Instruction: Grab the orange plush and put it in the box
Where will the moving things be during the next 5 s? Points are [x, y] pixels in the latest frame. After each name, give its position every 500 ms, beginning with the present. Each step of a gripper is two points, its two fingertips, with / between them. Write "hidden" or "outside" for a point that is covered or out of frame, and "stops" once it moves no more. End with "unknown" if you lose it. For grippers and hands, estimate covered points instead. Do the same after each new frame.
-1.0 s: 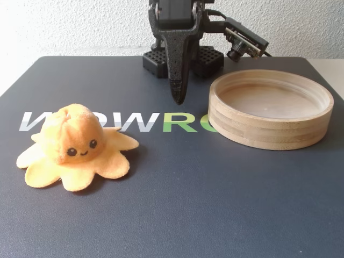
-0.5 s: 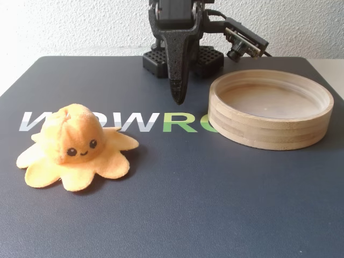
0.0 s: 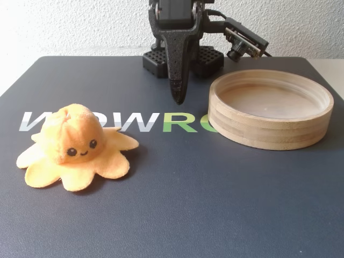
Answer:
orange octopus plush: [77, 147] [77, 147] [77, 147] [77, 147] [77, 147] [82, 141] [95, 127] [244, 50] [269, 40] [274, 79] [277, 97]
black robot gripper: [179, 104]/[180, 101] [179, 104]/[180, 101] [179, 100]/[180, 97] [156, 76]/[160, 77] [68, 101]/[126, 101] [30, 126]/[107, 121] [87, 132]/[112, 116] [252, 58]/[247, 53] [278, 50]/[270, 46] [274, 28]/[263, 51] [227, 50]/[222, 64]

